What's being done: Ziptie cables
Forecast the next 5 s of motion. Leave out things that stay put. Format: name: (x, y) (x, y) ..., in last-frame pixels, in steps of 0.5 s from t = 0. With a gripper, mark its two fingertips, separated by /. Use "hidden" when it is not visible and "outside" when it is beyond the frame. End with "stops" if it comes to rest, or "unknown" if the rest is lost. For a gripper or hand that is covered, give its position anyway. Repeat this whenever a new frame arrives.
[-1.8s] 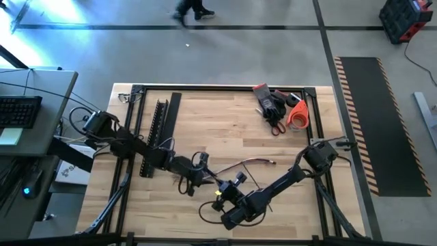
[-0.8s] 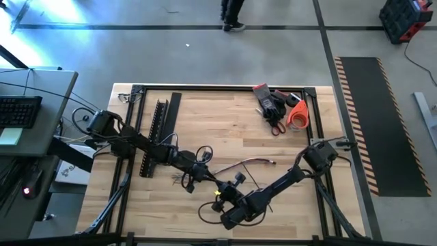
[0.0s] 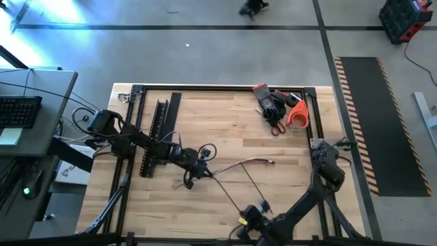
black zip tie: (227, 194) (231, 194) (230, 193) (228, 193) (226, 194) (225, 191) (225, 189) (226, 184) (227, 179) (228, 183) (228, 188)
black zip tie: (257, 187) (255, 181) (255, 181) (255, 181) (255, 181) (251, 180) stops
black slotted cable duct: (154, 139) (154, 139) (154, 139) (154, 139) (154, 139) (154, 139) (154, 139) (154, 139) (154, 139) (160, 132) (167, 125)
robot's left gripper: (213, 175)/(213, 175) (210, 176)/(210, 176) (210, 177)/(210, 177) (210, 179)/(210, 179) (210, 179)/(210, 179) (208, 178)/(208, 178) (208, 173)/(206, 178) (194, 138)/(195, 144) (164, 118)/(169, 121) (160, 122)/(165, 125) (161, 122)/(161, 122)
robot's right gripper: (241, 214)/(241, 214) (255, 228)/(255, 228) (222, 211)/(225, 205) (212, 184)/(215, 179) (215, 184)/(215, 184) (230, 195)/(230, 195) (234, 197)/(237, 194) (243, 192)/(247, 182) (245, 172)/(250, 163) (244, 167)/(248, 158) (248, 170)/(252, 161)

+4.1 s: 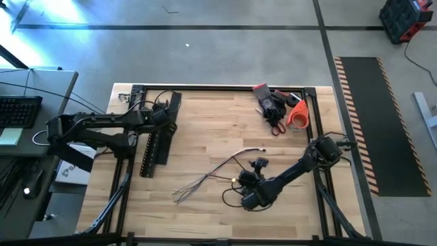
black zip tie: (227, 178) (228, 184) (228, 189) (228, 193) (227, 192) (226, 192) (226, 192) (226, 192) (226, 192) (211, 193) (196, 195)
black zip tie: (251, 177) (251, 177) (251, 177) (251, 177) (251, 177) (252, 177) (252, 177) (252, 177) (252, 177) (250, 182) (247, 187)
black slotted cable duct: (154, 139) (162, 131) (169, 123) (179, 120) (199, 138) (208, 147) (211, 152) stops
robot's left gripper: (162, 118)/(167, 121) (160, 123)/(165, 125) (162, 119)/(162, 119) (195, 116)/(195, 116) (220, 140)/(220, 140) (227, 149)/(228, 151) (225, 147)/(225, 154) (200, 168)/(200, 174) (197, 168)/(198, 174) (198, 171)/(199, 177) (199, 178)/(201, 186)
robot's right gripper: (244, 170)/(248, 161) (245, 166)/(248, 157) (249, 171)/(254, 161) (251, 171)/(257, 162) (249, 170)/(256, 160) (251, 174)/(257, 164) (260, 159)/(262, 149) (257, 155)/(258, 145) (258, 155)/(259, 148) (257, 159)/(257, 159) (258, 160)/(258, 160)

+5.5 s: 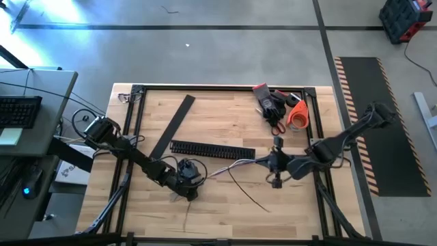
multicolored cable bundle: (220, 172) (219, 167) (218, 161) (217, 153) (216, 144) (215, 142) (215, 142) (215, 142) (214, 143) (218, 159) (225, 180)
black zip tie: (188, 208) (193, 200) (196, 190) (195, 180) (194, 169) (194, 166) (195, 165) (195, 165) (191, 165) (209, 133) (207, 167)
black zip tie: (246, 193) (242, 194) (238, 193) (236, 185) (233, 178) (232, 177) (231, 176) (231, 176) (228, 176) (236, 184) (249, 193)
black slotted cable duct: (212, 150) (212, 150) (213, 149) (213, 145) (214, 141) (214, 140) (214, 139) (214, 139) (212, 140) (214, 156) (220, 178)
robot's left gripper: (201, 175)/(204, 183) (199, 175)/(199, 176) (181, 159)/(181, 159) (177, 146)/(177, 146) (176, 132)/(176, 132) (174, 127)/(175, 129) (173, 125)/(175, 128) (173, 125)/(175, 128) (173, 125)/(175, 128) (175, 137)/(176, 141) (168, 147)/(169, 152)
robot's right gripper: (256, 161)/(256, 161) (262, 164)/(262, 164) (261, 165)/(261, 165) (259, 161)/(259, 161) (258, 155)/(258, 155) (258, 156)/(259, 154) (250, 162)/(253, 152) (238, 153)/(238, 145) (238, 144)/(238, 144) (242, 160)/(242, 159) (246, 170)/(246, 170)

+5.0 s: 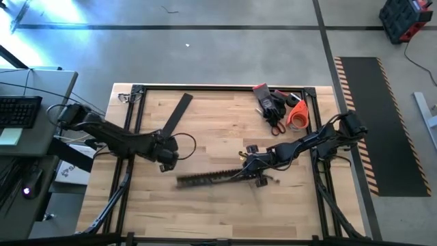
black zip tie: (249, 193) (252, 198) stops
flat black duct cover: (169, 127) (169, 127) (169, 127) (169, 127) (181, 132) (204, 146) (217, 154) (216, 153) (214, 147) stops
robot's left gripper: (168, 147)/(169, 152) (177, 148)/(179, 153) (166, 138)/(170, 142) (161, 131)/(170, 136) (167, 129)/(176, 134) (194, 137)/(198, 144) stops
robot's right gripper: (246, 170)/(246, 170) (243, 170)/(243, 169) (238, 167)/(237, 159) (236, 171)/(235, 162) (231, 174)/(230, 165) (226, 169)/(226, 160) (217, 153)/(218, 142) (206, 155)/(208, 143) (207, 152)/(209, 142) stops

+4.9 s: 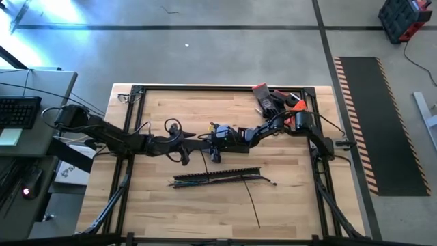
black zip tie: (206, 163) (206, 163) (206, 163) (207, 183) (209, 202) (209, 202) (209, 203) (210, 203) (210, 208) (208, 207) (207, 207)
flat black duct cover: (211, 146) (216, 140) (214, 135) (216, 156) (218, 177) stops
robot's left gripper: (197, 136)/(200, 146) (188, 137)/(188, 138) (177, 135)/(177, 135) (170, 142)/(170, 142) (176, 152)/(176, 152) (179, 169)/(179, 169) (185, 177)/(185, 177) (187, 182)/(187, 182) (188, 184)/(188, 184) (188, 181)/(188, 181) (196, 178)/(196, 179)
robot's right gripper: (207, 152)/(208, 144) (208, 145)/(210, 136) (208, 139)/(209, 129) (210, 175)/(209, 165) (211, 181)/(211, 172) stops

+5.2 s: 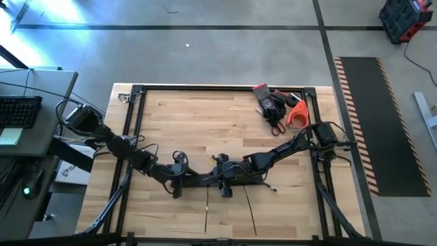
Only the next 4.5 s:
robot's left gripper: (198, 176)/(198, 182) (204, 176)/(203, 189) (204, 177)/(203, 189) (204, 177)/(203, 189) (204, 176)/(203, 189) (205, 177)/(204, 188) (206, 177)/(205, 188) (206, 178)/(206, 181) stops

